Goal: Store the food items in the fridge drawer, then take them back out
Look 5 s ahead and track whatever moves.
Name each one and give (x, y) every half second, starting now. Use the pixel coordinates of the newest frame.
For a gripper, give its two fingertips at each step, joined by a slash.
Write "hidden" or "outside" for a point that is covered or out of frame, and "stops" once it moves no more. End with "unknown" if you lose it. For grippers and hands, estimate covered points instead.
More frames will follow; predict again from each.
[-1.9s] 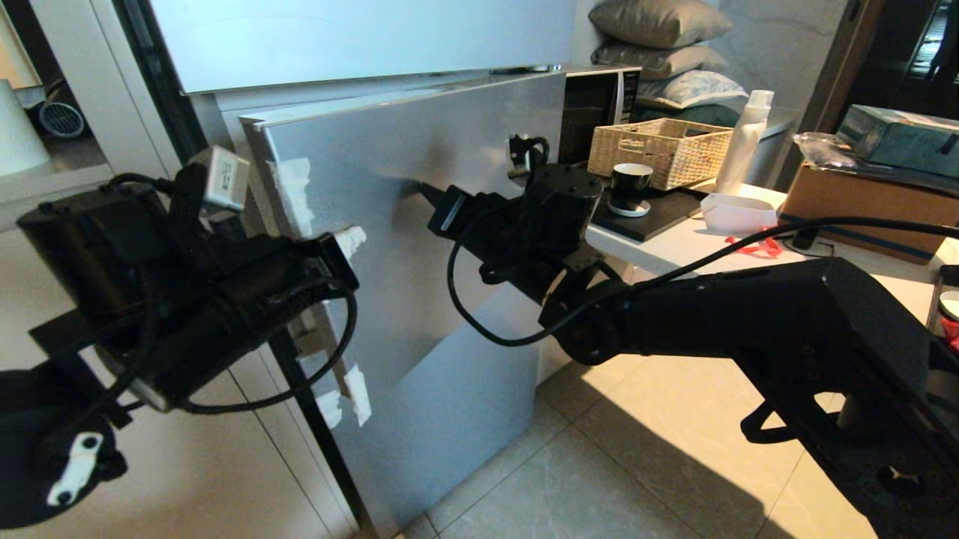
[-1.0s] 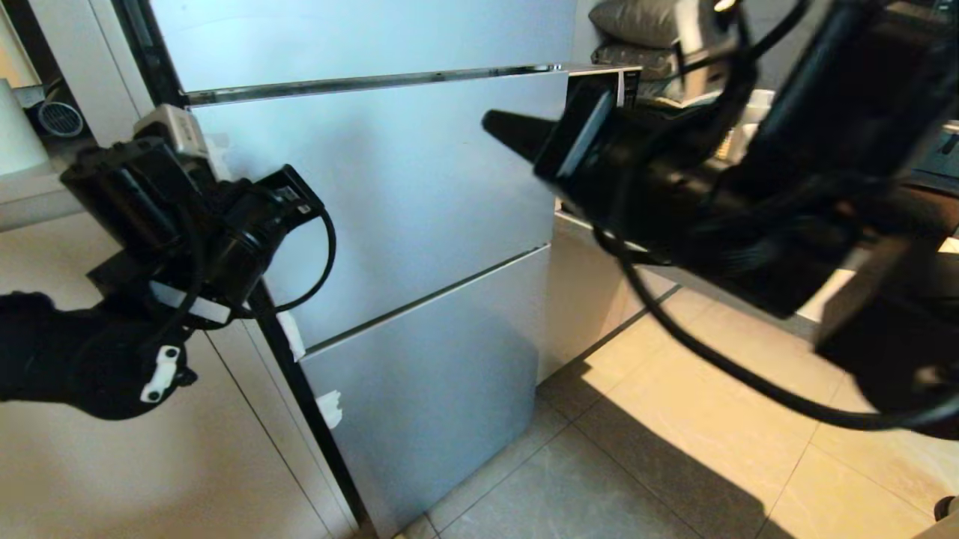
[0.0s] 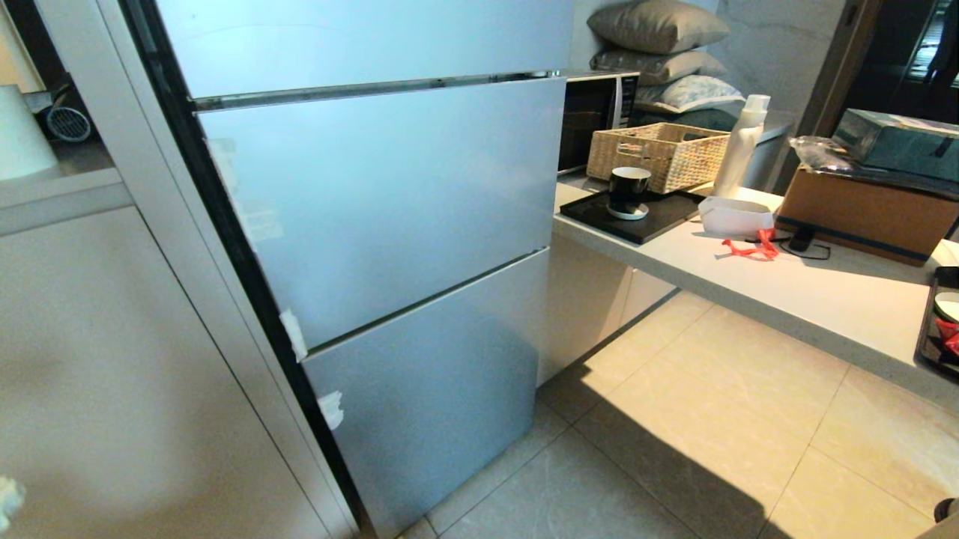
robot's left gripper: outside outside outside outside outside outside (83, 124)/(83, 120) (152, 143)/(151, 140) (189, 170)/(189, 167) (223, 185)/(223, 183) (248, 205)/(248, 203)

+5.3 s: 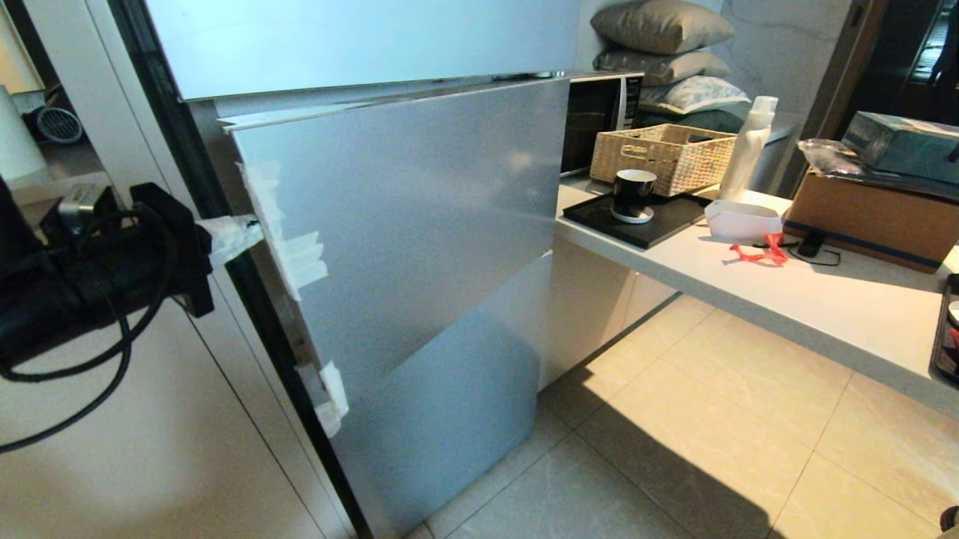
silver fridge door: (426, 219) (515, 248) (616, 267) (682, 247) (716, 230) (723, 221) (782, 226) (869, 237) (941, 284) hidden hidden
clear plastic drawer: hidden hidden (393, 228) (393, 228) (393, 228) (393, 228) (472, 227) (591, 225) (736, 237) (781, 246) (826, 256)
orange-red persimmon: hidden hidden (360, 240) (360, 240) (360, 240) (360, 240) (431, 237) (537, 233) (658, 240) (698, 246) (739, 252)
red apple: hidden hidden (426, 211) (426, 211) (426, 211) (426, 211) (498, 213) (607, 217) (739, 231) (786, 240) (833, 250)
robot's left gripper: (280, 232)/(280, 229) (238, 247)/(237, 243) (53, 414)/(55, 413) outside outside outside outside stops

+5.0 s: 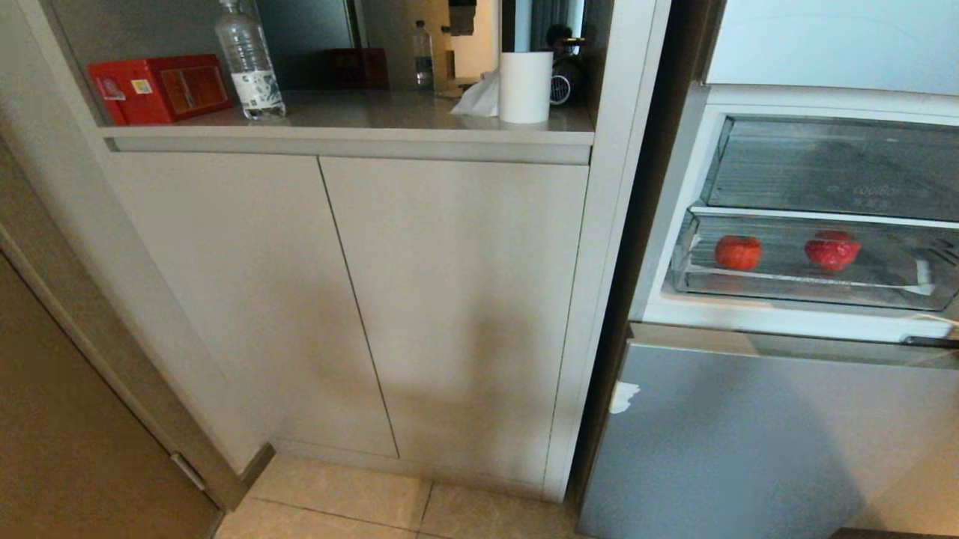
clear plastic drawer: (826, 256) (826, 256) (826, 256) (826, 256) (826, 256) (826, 256) (826, 256) (826, 257) (837, 265) (844, 274) (844, 274)
orange-red persimmon: (739, 252) (739, 252) (739, 252) (739, 252) (739, 252) (739, 252) (739, 252) (740, 252) (753, 264) (761, 280) (761, 280)
red apple: (833, 250) (833, 250) (833, 250) (833, 250) (833, 250) (833, 250) (833, 250) (834, 251) (852, 261) (862, 273) (862, 273)
robot's right gripper: outside (773, 288)/(825, 289) (710, 249)/(770, 252) (687, 249)/(748, 253) (677, 236)/(737, 241) (672, 232)/(730, 238) (681, 230)/(706, 232) (679, 231)/(681, 231) (695, 247)/(698, 247) (721, 260)/(740, 262) (744, 274)/(801, 279)

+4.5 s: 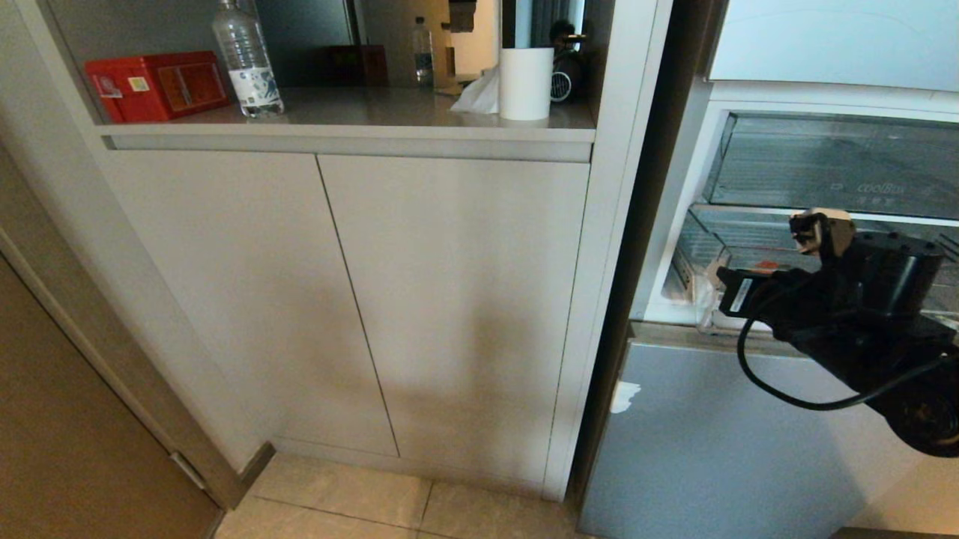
clear plastic drawer: (844, 274) (844, 274) (844, 274) (845, 275) (853, 286) (861, 297) (866, 305) (874, 317) (878, 325) stops
orange-red persimmon: (761, 280) (761, 280) (761, 280) (762, 281) (773, 293) (786, 308) (794, 319) (809, 338) (818, 349) stops
red apple: (862, 273) (862, 273) (862, 273) (863, 274) (879, 285) (896, 298) (907, 309) (927, 328) (942, 341) stops
robot's right gripper: (720, 260)/(736, 262) (740, 278)/(795, 282) (773, 219)/(806, 223) (746, 233)/(748, 233) (764, 244)/(765, 244) (809, 236)/(810, 237) (804, 263)/(805, 263) (814, 298)/(816, 298) (845, 284)/(847, 284) (807, 287)/(848, 293) (777, 302)/(842, 312)

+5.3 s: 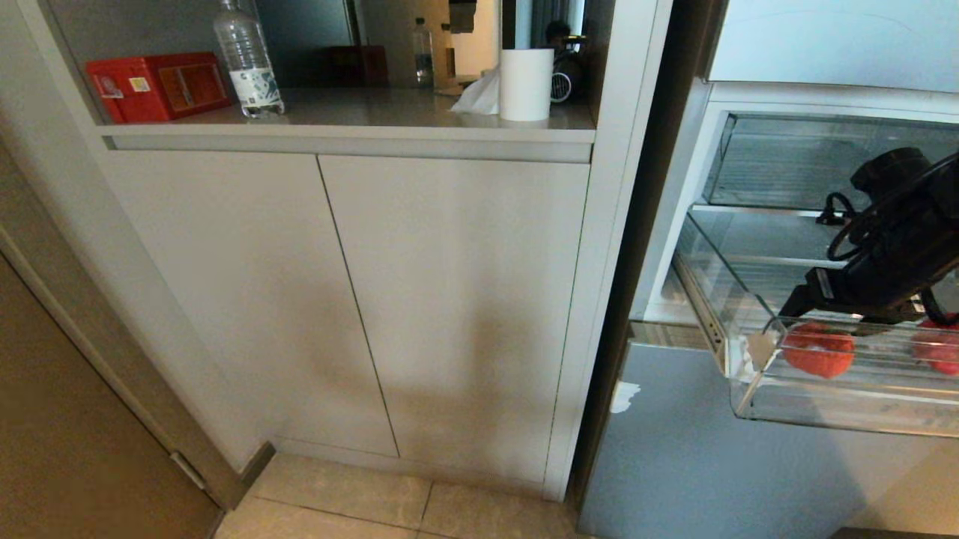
clear plastic drawer: (878, 325) (878, 325) (878, 325) (878, 325) (878, 325) (878, 325) (878, 325) (878, 325) (878, 325) (821, 311) (660, 277)
orange-red persimmon: (818, 349) (818, 349) (822, 349) (834, 318) (869, 288) hidden hidden hidden hidden hidden hidden
red apple: (945, 343) (945, 343) (945, 343) (945, 343) (945, 343) (944, 343) (943, 343) (943, 343) (943, 343) (887, 324) (715, 276)
robot's right gripper: (768, 313)/(837, 325) (759, 330)/(834, 343) (773, 341)/(830, 350) (778, 312)/(832, 321) (810, 277)/(869, 287) (904, 247)/outside outside outside outside stops

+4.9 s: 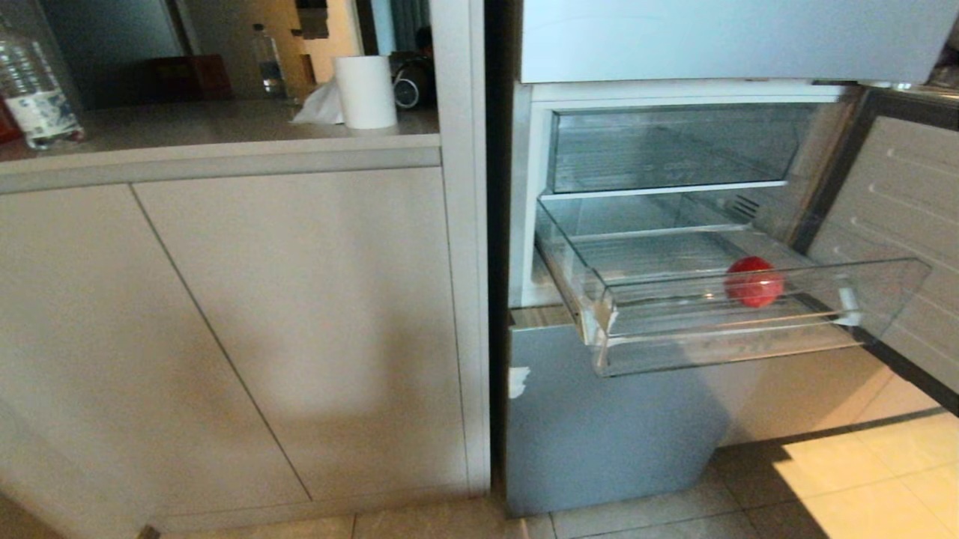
silver fridge door: (913, 246) (827, 243) (718, 219) stops
clear plastic drawer: (701, 280) (547, 269) (426, 269) stops
red apple: (754, 283) (609, 258) (496, 252) stops

